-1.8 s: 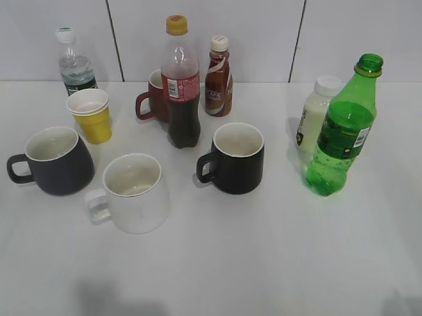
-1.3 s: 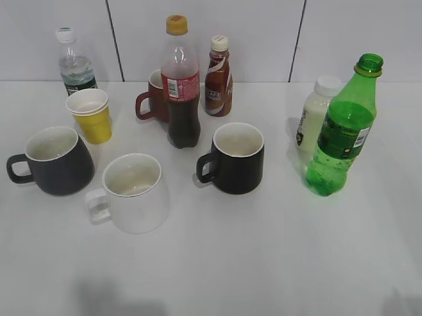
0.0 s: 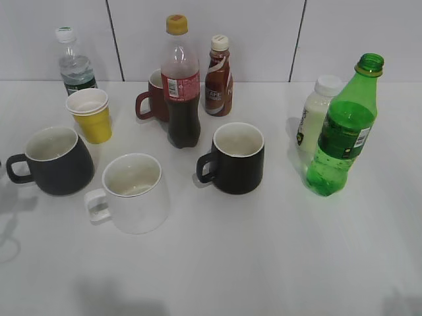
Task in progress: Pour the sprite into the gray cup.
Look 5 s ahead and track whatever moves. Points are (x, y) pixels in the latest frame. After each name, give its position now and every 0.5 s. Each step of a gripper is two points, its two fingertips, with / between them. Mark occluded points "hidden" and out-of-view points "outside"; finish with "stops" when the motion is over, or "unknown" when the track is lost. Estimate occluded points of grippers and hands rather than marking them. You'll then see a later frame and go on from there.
dark gray mug: (56, 161) (55, 162) (55, 162) (46, 140) (37, 117) (28, 95) (35, 100) (45, 106) (121, 135) (192, 156) (220, 165)
green Sprite bottle: (344, 130) (344, 130) (344, 130) (344, 130) (344, 130) (344, 130) (345, 130) (352, 123) (342, 82) (327, 66) (316, 69)
robot's left gripper: outside outside/(11, 192) (9, 170)/(27, 170) (24, 159)/(28, 159) outside outside outside (1, 84)/(6, 85) (91, 97)/(95, 100) (163, 126)/(166, 130) (199, 125)/(203, 128)
robot's right gripper: outside outside outside outside outside (338, 169)/(373, 159) (336, 148)/(382, 147) (334, 142)/(359, 140) (337, 100)/(361, 81) (328, 77)/(345, 49) (324, 79)/(333, 49)

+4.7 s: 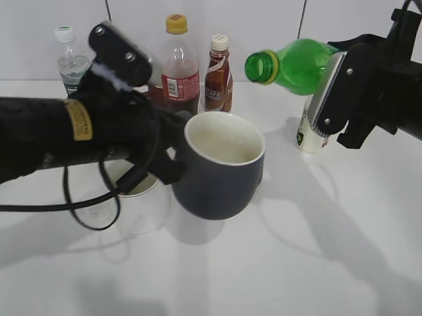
dark gray mug: (216, 165) (222, 165) (229, 165) (235, 143) (88, 88) (49, 115) (54, 145) (65, 156) (64, 159) stops
green Sprite bottle: (317, 67) (315, 70) (312, 73) (315, 74) (382, 68) (399, 80) (399, 88) (399, 88) (398, 89) (396, 90) (387, 96)
robot's left gripper: (185, 126)/(189, 129) (200, 127)/(203, 130) (200, 127)/(203, 130) (201, 108)/(205, 111) (67, 53)/(71, 54) outside/(3, 107) (25, 154)/(29, 154) (29, 147)/(40, 148) (26, 144)/(38, 145) (22, 159)/(38, 161) (11, 187)/(31, 188)
robot's right gripper: (323, 78)/(336, 49) (323, 79)/(329, 49) (322, 77)/(326, 47) (309, 94)/(324, 67) (350, 76)/(377, 69) (381, 100)/(408, 97) (378, 99)/(405, 96) (378, 98)/(405, 96) (378, 98)/(405, 96) (376, 98)/(402, 96) (371, 99)/(397, 97)

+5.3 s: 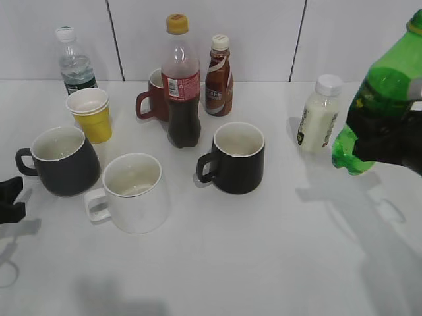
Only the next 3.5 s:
green Sprite bottle: (382, 99) (369, 132) (366, 134) stops
robot's left gripper: outside/(20, 185) outside/(6, 150) outside outside stops
robot's right gripper: (355, 118)/(380, 114) (344, 151)/(368, 147) (353, 101)/(398, 94) outside outside outside stops

